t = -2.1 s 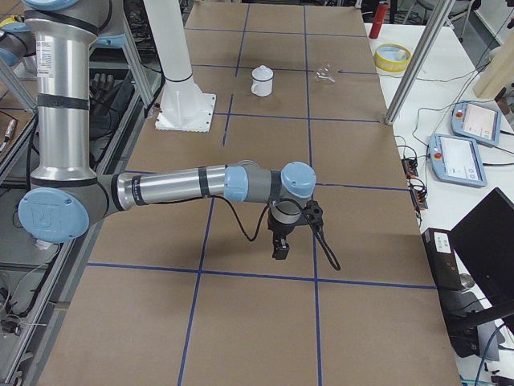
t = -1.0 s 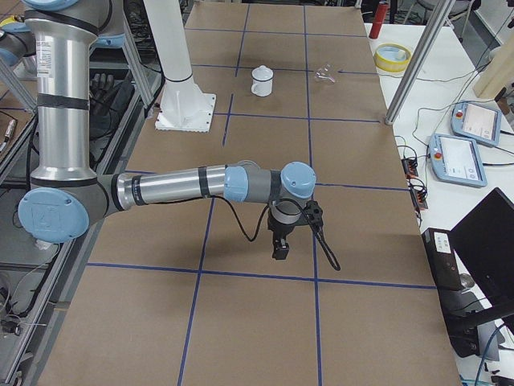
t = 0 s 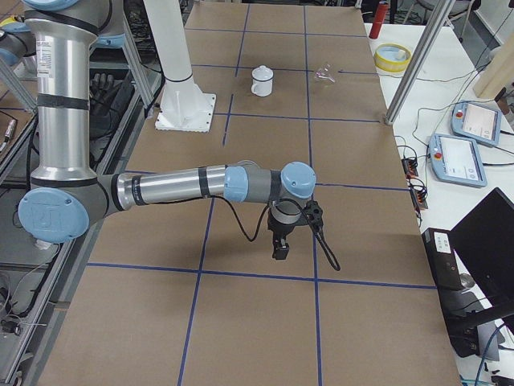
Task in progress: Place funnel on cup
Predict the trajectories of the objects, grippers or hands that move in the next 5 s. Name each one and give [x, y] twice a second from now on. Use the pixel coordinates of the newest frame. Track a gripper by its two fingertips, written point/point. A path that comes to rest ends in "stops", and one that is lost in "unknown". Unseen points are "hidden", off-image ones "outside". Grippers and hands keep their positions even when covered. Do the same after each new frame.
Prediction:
white cup lid with knob: [262, 72] [262, 72] [262, 72] [262, 72] [262, 72] [262, 72] [262, 72] [262, 71] [263, 63] [267, 62] [272, 64]
robot's left gripper: outside outside [279, 21]/[279, 28] [273, 46]/[273, 55] [269, 60]/[269, 70] [263, 65]/[263, 75] [262, 66]/[262, 75] [262, 69]/[262, 73] [262, 61]/[262, 65] [268, 47]/[268, 51] [273, 56]/[272, 59]

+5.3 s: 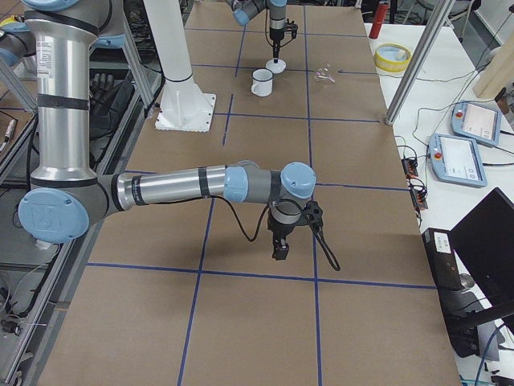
clear glass funnel: [324, 73] [324, 73] [324, 73] [324, 73] [324, 73] [324, 73] [324, 73] [324, 73] [325, 68] [324, 50] [317, 26]
robot's left gripper: [275, 62]/[275, 65] [278, 67]/[277, 70] [278, 64]/[277, 71] [287, 52]/[287, 61] [299, 47]/[306, 52] [316, 56]/[329, 55] [317, 67]/[330, 66] [320, 71]/[332, 70] [328, 69]/[331, 69] [337, 47]/[337, 47] [324, 25]/[325, 25]

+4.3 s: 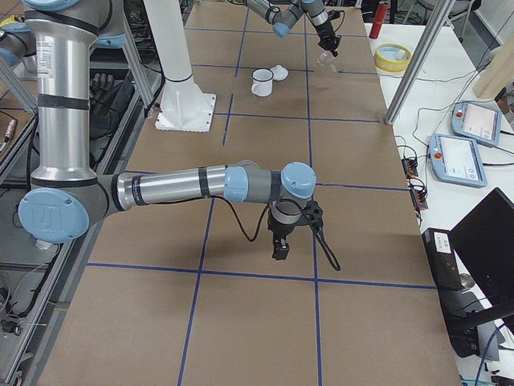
clear glass funnel: [327, 60] [320, 36] [302, 32] [275, 46] [260, 57] [261, 65] [261, 72] stops
robot's left gripper: [334, 59]/[335, 59] [332, 33]/[333, 33] [308, 28]/[309, 28] [277, 50]/[278, 51] [264, 65]/[265, 65] [266, 72]/[266, 72] [265, 71]/[267, 74] [267, 58]/[273, 68] [298, 26]/[301, 36] outside/[311, 4] outside

